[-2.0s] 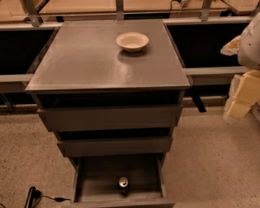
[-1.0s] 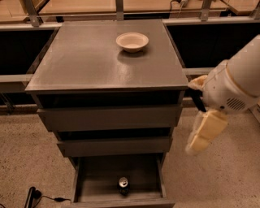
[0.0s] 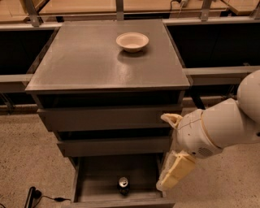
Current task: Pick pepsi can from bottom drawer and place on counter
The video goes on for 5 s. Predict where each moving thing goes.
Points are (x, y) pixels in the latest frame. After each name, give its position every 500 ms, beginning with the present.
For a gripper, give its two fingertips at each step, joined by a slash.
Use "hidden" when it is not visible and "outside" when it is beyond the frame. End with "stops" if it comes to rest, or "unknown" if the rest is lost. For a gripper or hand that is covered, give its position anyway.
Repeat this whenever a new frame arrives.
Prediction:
robot gripper with yellow fingers: (161, 117)/(159, 188) (165, 121)/(158, 189) (171, 135)/(160, 197) (159, 137)/(150, 194) (150, 140)/(140, 192) (142, 142)/(130, 189) (141, 143)/(127, 188) (149, 148)/(132, 187) (149, 152)/(132, 188) (145, 155)/(128, 190) (138, 154)/(121, 188)

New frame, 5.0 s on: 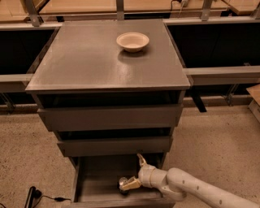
blue Pepsi can: (123, 186) (123, 186) (124, 186) (124, 186) (124, 186) (125, 187) (125, 186) (127, 180) (132, 173) (139, 164) (143, 159)
robot gripper with yellow fingers: (138, 154)/(121, 188) (135, 162)/(118, 195) (132, 168)/(117, 196) (128, 172)/(116, 193) (125, 177)/(116, 191) (126, 179)/(117, 191) (127, 178)/(118, 190) (131, 171)/(121, 182) (136, 163)/(126, 175) (142, 153)/(133, 166) (146, 148)/(138, 161)

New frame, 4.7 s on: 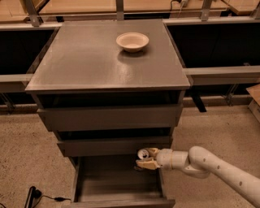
blue Pepsi can: (142, 160) (143, 159) (145, 157) (149, 156) (151, 147) (151, 135) (152, 123) (145, 101) (148, 83) (153, 69) (157, 61)
robot gripper with yellow fingers: (145, 149)/(136, 162) (146, 147)/(138, 161) (146, 145)/(139, 160) (146, 142)/(142, 161) (146, 133)/(144, 154) (146, 120)/(146, 143) (146, 108)/(147, 132) (140, 84)/(139, 108) (144, 65)/(142, 87) (151, 52)/(146, 70) (156, 46)/(148, 59)

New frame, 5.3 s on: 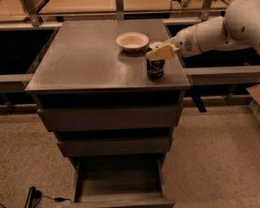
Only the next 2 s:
robot gripper with yellow fingers: (156, 45)/(147, 55) (156, 45)/(147, 54) (156, 44)/(145, 57) (161, 41)/(147, 62) (178, 32)/(158, 72)

